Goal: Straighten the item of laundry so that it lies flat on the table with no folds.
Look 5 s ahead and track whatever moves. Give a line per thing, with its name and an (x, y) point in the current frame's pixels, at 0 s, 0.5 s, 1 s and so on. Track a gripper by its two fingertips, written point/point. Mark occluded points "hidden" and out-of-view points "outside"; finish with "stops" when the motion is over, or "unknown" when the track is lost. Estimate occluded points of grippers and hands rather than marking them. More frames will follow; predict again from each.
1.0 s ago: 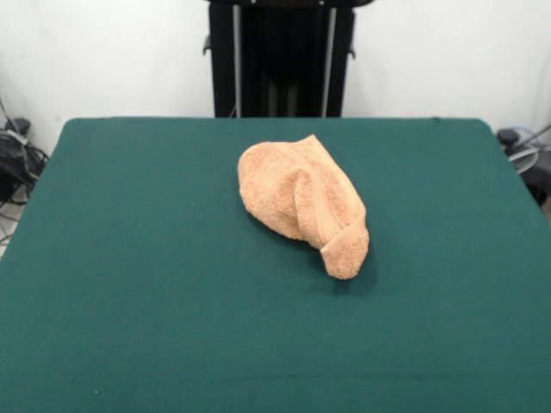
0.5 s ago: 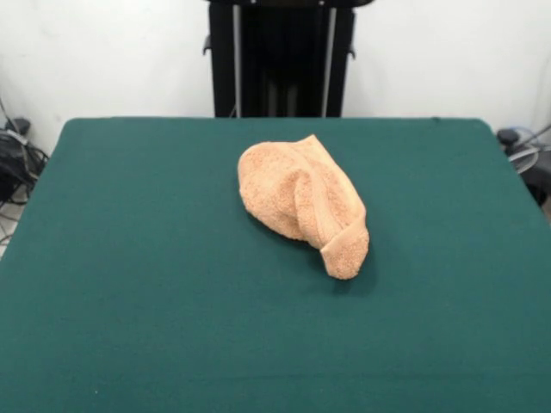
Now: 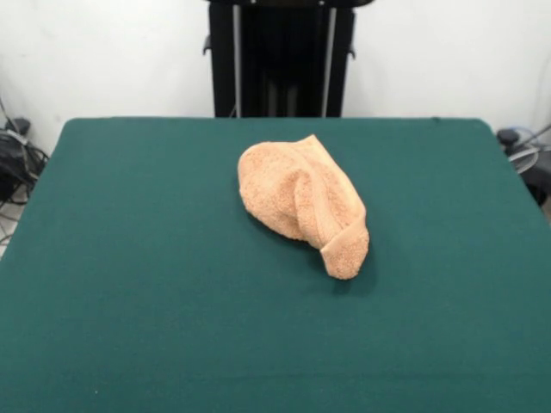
robot gripper: outside outside outside outside outside outside (441, 37)/(504, 35) (332, 42)/(390, 42) (328, 15)/(386, 15) (350, 13)/(409, 13) (357, 54)/(412, 51)

